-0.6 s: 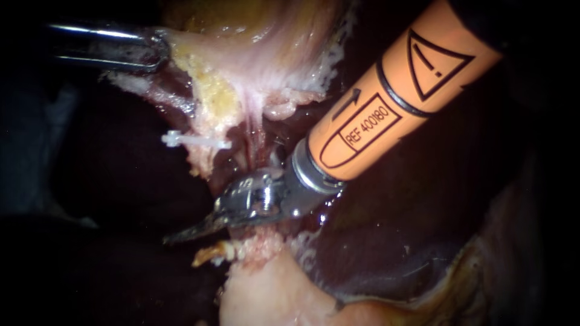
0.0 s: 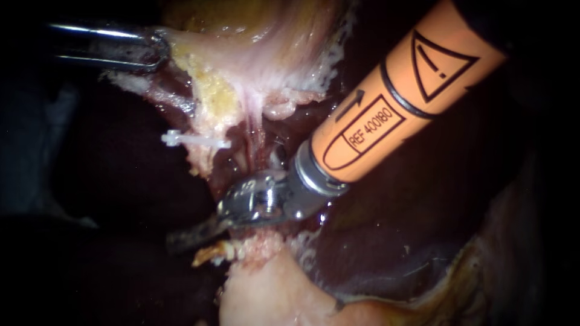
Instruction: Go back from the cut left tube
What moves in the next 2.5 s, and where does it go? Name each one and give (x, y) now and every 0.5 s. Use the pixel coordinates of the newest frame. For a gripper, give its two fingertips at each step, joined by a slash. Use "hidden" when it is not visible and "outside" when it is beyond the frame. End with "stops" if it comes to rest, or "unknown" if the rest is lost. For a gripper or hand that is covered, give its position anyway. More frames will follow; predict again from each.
yellow-pink gallbladder: (246, 56) (246, 56) (246, 56) (247, 57) (253, 59) (266, 63)
left gripper: (169, 42)/(166, 62) (168, 42)/(165, 62) (167, 42)/(164, 62) (167, 43)/(165, 62) (179, 50)/(175, 69) (202, 63)/(198, 82)
right gripper: (167, 236)/(169, 251) (173, 223)/(175, 264) (262, 188)/(260, 245) (351, 164)/(351, 221) (364, 158)/(364, 216) (364, 158)/(364, 216)

